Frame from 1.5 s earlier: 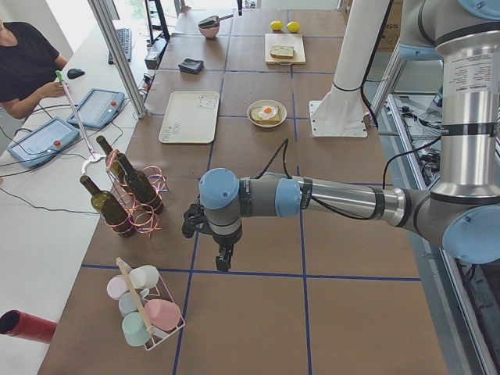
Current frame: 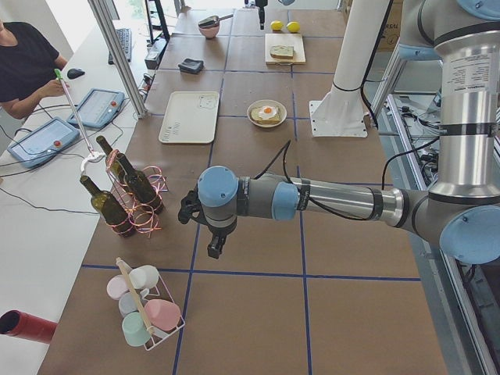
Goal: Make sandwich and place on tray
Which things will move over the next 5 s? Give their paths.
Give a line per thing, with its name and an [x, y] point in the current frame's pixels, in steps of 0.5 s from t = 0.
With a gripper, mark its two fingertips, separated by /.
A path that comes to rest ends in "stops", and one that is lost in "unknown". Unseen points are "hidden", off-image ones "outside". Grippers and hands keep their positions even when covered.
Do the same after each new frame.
slice of bread: [282, 52] [282, 52] [282, 52] [282, 52] [282, 52] [282, 52] [280, 52] [277, 52] [271, 59] [264, 72] [265, 91]
robot's left gripper: [219, 251]/[229, 225] [217, 249]/[229, 222] [218, 242]/[229, 216] stops
robot's right gripper: [264, 33]/[263, 27] [273, 42]/[274, 37] [279, 54]/[281, 49] [285, 52]/[287, 48] [283, 53]/[285, 49] [282, 53]/[283, 51] [281, 51]/[281, 51] [279, 50]/[280, 50] [272, 55]/[272, 55] [263, 72]/[263, 72] [263, 93]/[263, 93]

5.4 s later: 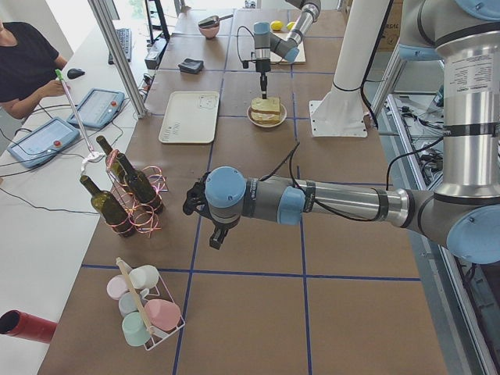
slice of bread: [266, 105] [266, 107] [266, 108] [266, 109] [266, 109] [266, 109] [266, 109] [264, 107] [261, 99] [257, 92] [229, 98]
white plate with egg toast: [266, 113] [266, 113] [266, 113] [266, 113] [266, 113] [266, 113] [266, 113] [265, 110] [263, 103] [260, 96] [232, 102]
robot's left gripper: [220, 241]/[232, 215] [220, 240]/[232, 214] [227, 213]/[238, 188] [241, 170]/[247, 149] [268, 134]/[268, 121] [270, 130]/[269, 124] [270, 129]/[270, 125] [271, 129]/[271, 125] [271, 127]/[271, 125] [270, 112]/[270, 111] [244, 106]/[244, 105]
robot's right gripper: [265, 103]/[265, 102] [266, 107]/[266, 107] [262, 101]/[262, 99] [256, 68]/[259, 67] [251, 46]/[256, 46] [251, 41]/[256, 41] [253, 41]/[258, 40] stops

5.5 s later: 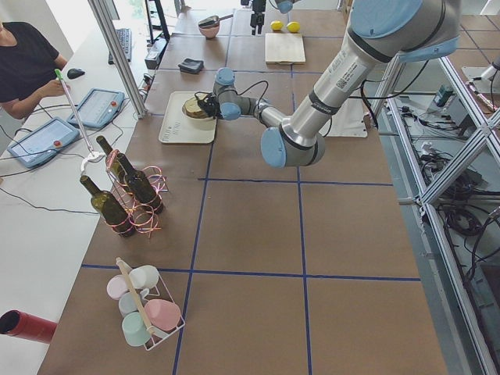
robot's left gripper: [216, 118]/[215, 117] [209, 119]/[208, 118] [211, 122]/[207, 118] [225, 138]/[222, 130] [230, 171]/[232, 162] [205, 215]/[210, 206] [213, 245]/[221, 226] [216, 249]/[225, 223] [218, 251]/[227, 225] [211, 251]/[222, 225] [211, 251]/[222, 226]
robot's right gripper: [256, 39]/[261, 38] [256, 38]/[262, 37] [256, 38]/[262, 37] [254, 33]/[259, 32] [252, 24]/[256, 20] [250, 14]/[252, 9] stops

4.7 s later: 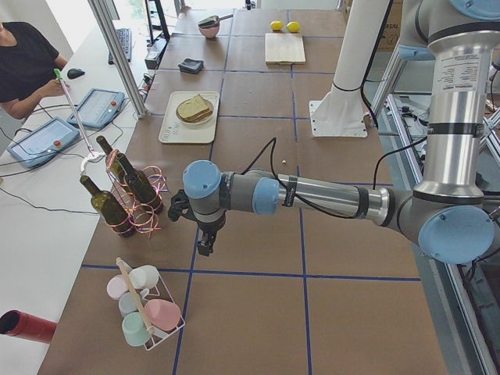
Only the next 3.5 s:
robot's left gripper: [210, 251]/[221, 225] [212, 253]/[223, 227] [214, 255]/[225, 229] [214, 255]/[225, 229] [216, 256]/[226, 230] [218, 261]/[227, 234] [220, 263]/[229, 236] [226, 269]/[234, 240]

